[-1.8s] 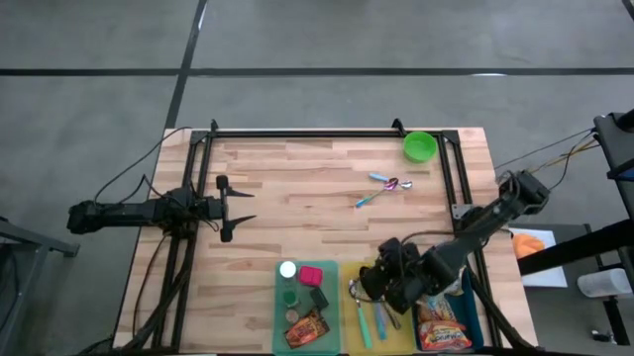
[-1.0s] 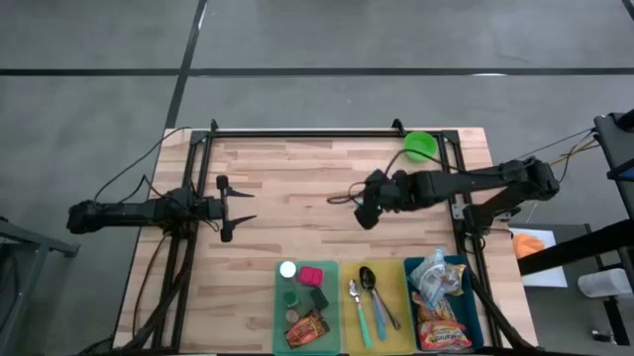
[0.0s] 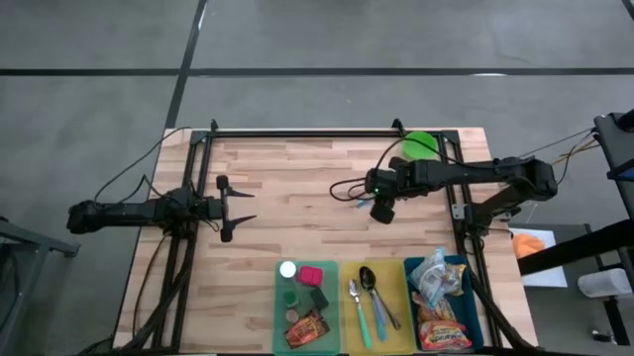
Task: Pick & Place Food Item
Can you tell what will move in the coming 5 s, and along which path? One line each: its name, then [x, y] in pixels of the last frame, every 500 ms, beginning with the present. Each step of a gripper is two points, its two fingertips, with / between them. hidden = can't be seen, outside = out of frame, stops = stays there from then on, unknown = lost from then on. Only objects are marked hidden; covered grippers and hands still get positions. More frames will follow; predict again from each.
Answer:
iridescent metal spoon: [378, 192] [378, 192] [378, 192] [378, 192] [378, 192] [378, 192] [377, 191] [372, 191] [366, 186] [364, 196] [366, 223]
robot's right gripper: [377, 197]/[381, 188] [383, 193]/[382, 184] [384, 197]/[383, 188] [380, 196]/[378, 188] [378, 198]/[377, 190] [378, 198]/[377, 192] [377, 197]/[377, 196] [372, 196]/[372, 195] [364, 192]/[364, 192] [361, 199]/[361, 199] [364, 224]/[364, 224]

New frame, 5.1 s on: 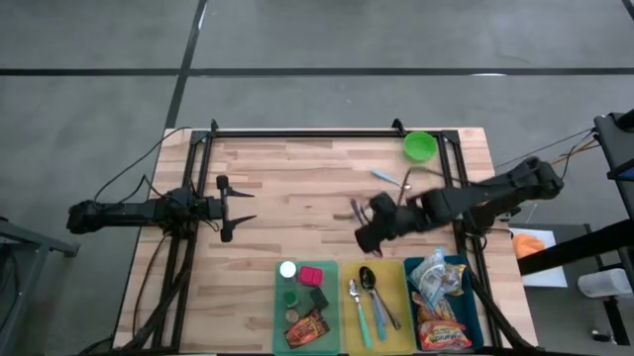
iridescent metal spoon: [367, 229] [374, 275] [371, 303] [369, 308] [368, 314] stops
robot's right gripper: [365, 232]/[366, 232] [377, 276]/[377, 276] [375, 306]/[375, 306] [374, 309]/[374, 309] [371, 307]/[377, 306] [370, 307]/[376, 306] [375, 288]/[381, 286] [377, 266]/[383, 262] [379, 238]/[383, 233] [379, 213]/[383, 208] [380, 206]/[383, 200]

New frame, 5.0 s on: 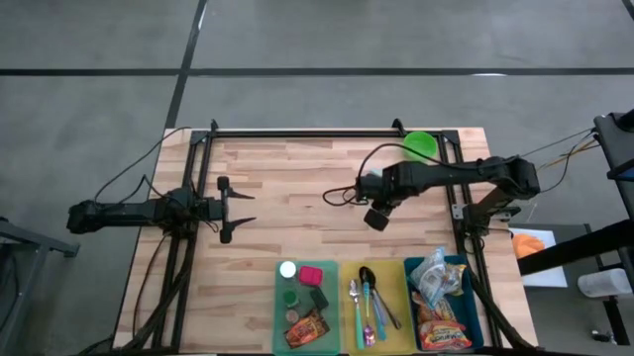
robot's left gripper: [255, 199]/[256, 218] [255, 199]/[256, 218] [255, 199]/[256, 218] [255, 199]/[256, 218] [255, 199]/[256, 218] [254, 193]/[256, 211] [249, 181]/[255, 198] stops
robot's right gripper: [380, 206]/[383, 200] [349, 210]/[350, 204] [349, 203]/[350, 197] [390, 197]/[393, 192] [397, 194]/[400, 189] [396, 189]/[400, 185] [394, 187]/[398, 183] [396, 189]/[402, 182] [392, 185]/[398, 178] [393, 189]/[399, 181] [392, 190]/[398, 183]

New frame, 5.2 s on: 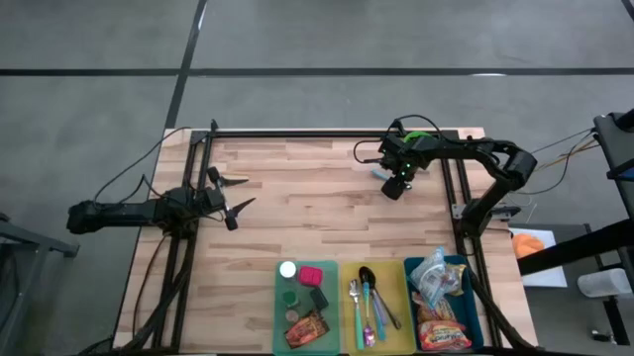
spoon with light blue handle: [391, 180] [391, 180] [391, 179] [389, 177] [386, 175] [380, 182] [375, 197] [373, 211] [375, 233] [380, 264] [385, 288]
robot's right gripper: [392, 190]/[398, 183] [394, 188]/[395, 187] [395, 188]/[395, 188] [394, 185]/[394, 185] [389, 181]/[389, 181] [384, 188]/[384, 188] [380, 202]/[380, 202] [380, 210]/[380, 210] [381, 239]/[381, 238] [386, 274]/[386, 274] [387, 305]/[387, 305]

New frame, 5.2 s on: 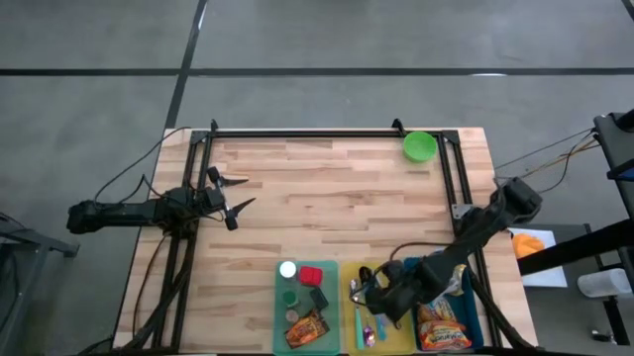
robot's right gripper: [389, 304]/[389, 304] [388, 306]/[388, 306] [383, 307]/[389, 306] [363, 290]/[367, 284] [347, 258]/[350, 250] [337, 237]/[337, 228] [339, 203]/[340, 196] [356, 208]/[357, 201] [379, 206]/[380, 199] [387, 203]/[388, 196] [396, 204]/[397, 197]

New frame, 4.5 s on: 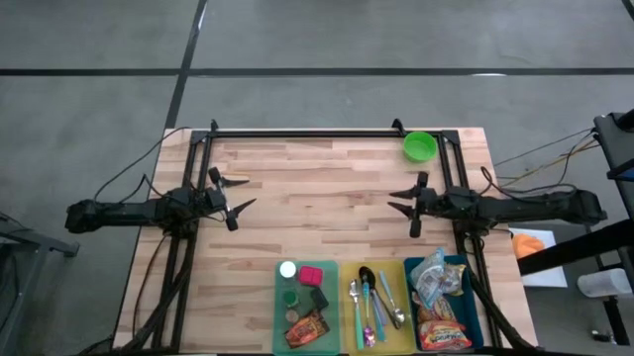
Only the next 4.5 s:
robot's right gripper: [387, 203]/[388, 196] [396, 204]/[397, 197] stops

